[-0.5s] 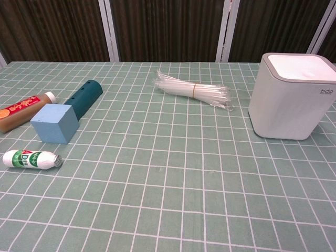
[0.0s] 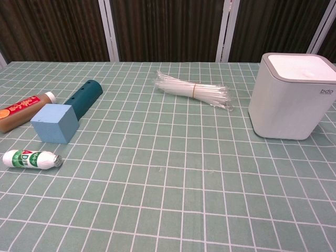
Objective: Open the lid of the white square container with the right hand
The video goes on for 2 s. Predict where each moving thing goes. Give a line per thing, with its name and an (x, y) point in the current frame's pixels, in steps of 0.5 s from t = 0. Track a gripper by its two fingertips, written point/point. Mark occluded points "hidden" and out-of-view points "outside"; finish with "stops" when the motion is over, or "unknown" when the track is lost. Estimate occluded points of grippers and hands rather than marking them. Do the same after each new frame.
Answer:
white hinged container lid: (301, 67) (301, 67) (301, 67) (302, 67) (301, 46)
right gripper: outside (324, 59)/(324, 58) (301, 75)/(301, 73) (300, 75)/(300, 73) outside

